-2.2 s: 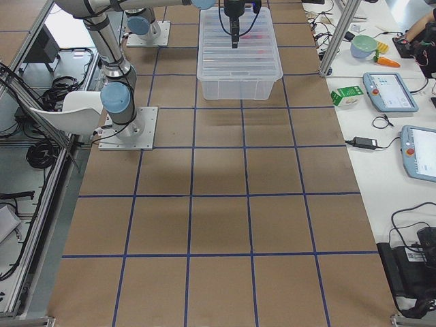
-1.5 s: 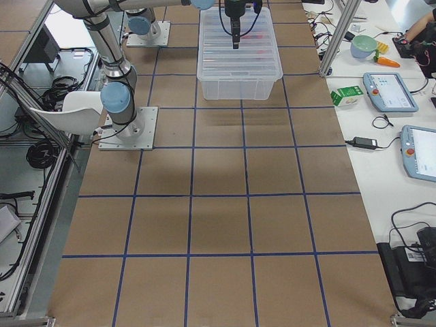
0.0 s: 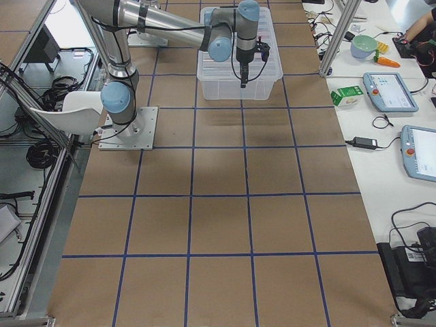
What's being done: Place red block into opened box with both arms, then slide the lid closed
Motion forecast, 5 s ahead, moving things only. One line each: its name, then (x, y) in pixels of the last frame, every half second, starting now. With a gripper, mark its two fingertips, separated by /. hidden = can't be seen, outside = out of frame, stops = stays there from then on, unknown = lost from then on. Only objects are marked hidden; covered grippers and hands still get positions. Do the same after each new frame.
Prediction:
clear plastic box lid: (238, 42) (239, 51) (239, 60) (239, 67) (239, 69) stops
black robot gripper: (243, 88)/(243, 85) (246, 101)/(246, 98) (248, 113)/(248, 111) (250, 122)/(250, 119) (250, 114)/(250, 111) (251, 106)/(251, 103) (248, 96)/(248, 93) (243, 80)/(243, 78) (243, 63)/(243, 61) (243, 59)/(243, 57) (243, 56)/(243, 54)

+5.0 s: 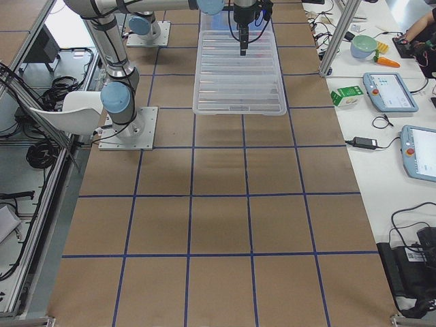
black robot gripper: (243, 56)/(243, 54) (243, 56)/(243, 54) (243, 56)/(243, 54) (243, 56)/(243, 54) (244, 58)/(244, 56) (245, 61)/(245, 59) (246, 74)/(246, 71) (246, 104)/(246, 101) (242, 121)/(242, 118) (238, 136)/(238, 133) (238, 131)/(238, 127)

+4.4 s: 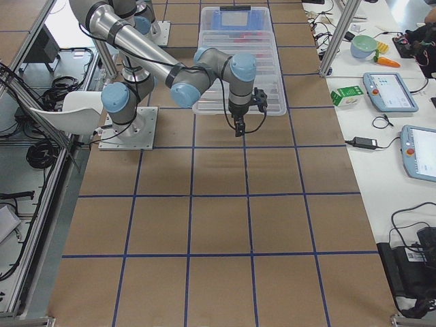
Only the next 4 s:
clear plastic box lid: (239, 71) (239, 67) (239, 62) (239, 58) (239, 48) (238, 44) stops
black robot gripper: (238, 137)/(238, 134) (238, 131)/(238, 128) (238, 125)/(238, 122) (238, 120)/(238, 117) (239, 106)/(239, 103) (242, 99)/(242, 96) (244, 92)/(244, 89) (241, 73)/(241, 70) (239, 58)/(239, 56)

